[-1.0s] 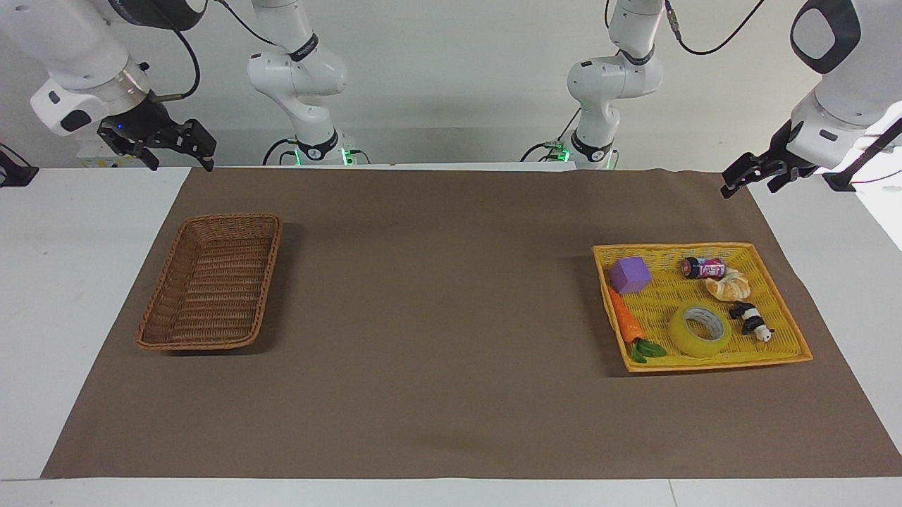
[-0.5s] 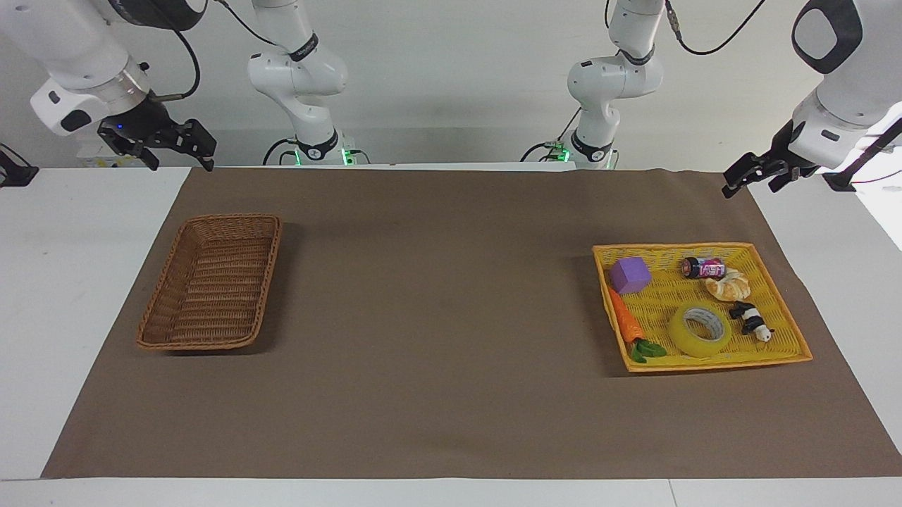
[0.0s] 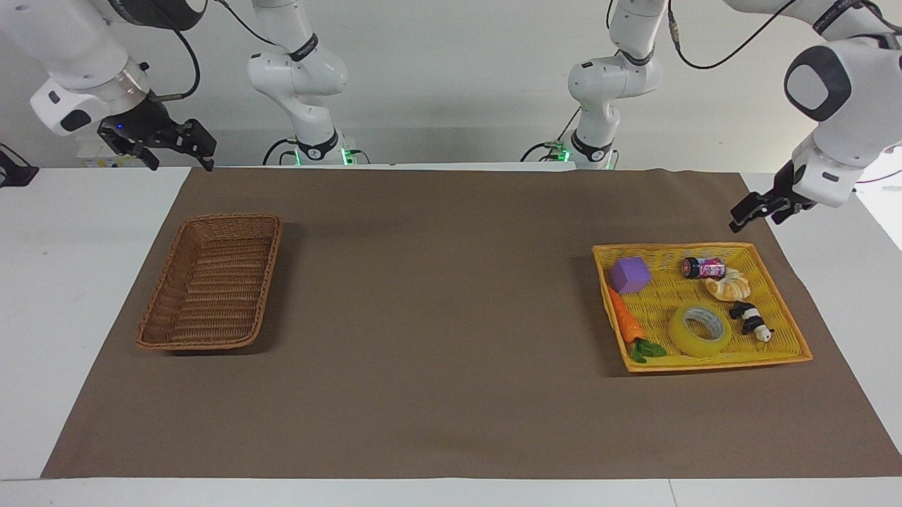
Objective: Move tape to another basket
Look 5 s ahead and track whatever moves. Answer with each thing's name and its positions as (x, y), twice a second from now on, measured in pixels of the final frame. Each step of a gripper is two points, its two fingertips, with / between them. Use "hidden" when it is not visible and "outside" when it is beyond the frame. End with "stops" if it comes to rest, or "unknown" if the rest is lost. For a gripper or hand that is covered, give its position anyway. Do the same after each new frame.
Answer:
yellow tape roll: (699, 330) (699, 330) (699, 330) (699, 330) (699, 330) (699, 327) (679, 303) (562, 284) (530, 266) stops
robot's left gripper: (738, 225)/(777, 217) (716, 292)/(749, 285) (710, 316)/(739, 309) (711, 327)/(735, 321) (705, 332)/(727, 328) (710, 330)/(718, 328) (689, 303)/(696, 301) (569, 286)/(577, 284) (540, 270)/(548, 269) stops
robot's right gripper: (157, 166)/(209, 167) (157, 166)/(209, 167) (157, 166)/(209, 167) (157, 166)/(209, 167) (157, 166)/(209, 167) (157, 166)/(209, 167) (157, 166)/(209, 167) (157, 166)/(209, 167) (210, 192)/(256, 177) (348, 255)/(371, 235) (437, 280)/(453, 266)

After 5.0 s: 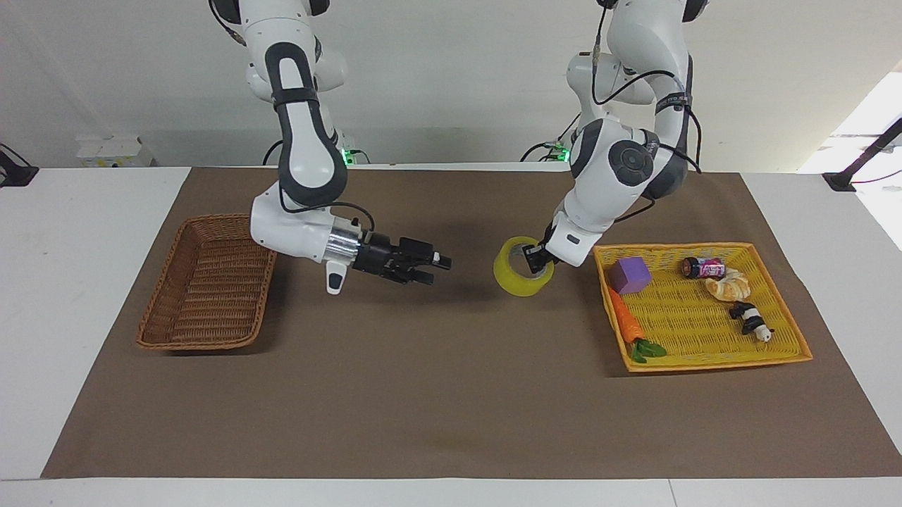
yellow tape roll: (523, 266) (522, 266) (519, 266) (517, 267) (515, 269) (504, 277) (410, 295) (261, 285) (231, 270) stops
robot's left gripper: (534, 271)/(542, 269) (533, 272)/(541, 270) (531, 272)/(539, 270) (529, 271)/(537, 269) (523, 269)/(535, 267) (531, 248)/(569, 239) (656, 233)/(690, 220) (747, 230)/(775, 213) (770, 227)/(794, 209) (768, 225)/(798, 207) (765, 198)/(802, 182)
robot's right gripper: (432, 279)/(448, 264) (479, 271)/(497, 259) (490, 265)/(508, 254) (496, 265)/(508, 258) (496, 266)/(507, 259) (494, 268)/(505, 261) (391, 291)/(401, 281) (235, 272)/(241, 264) (205, 260)/(212, 252) (217, 262)/(225, 254) (210, 267)/(221, 256)

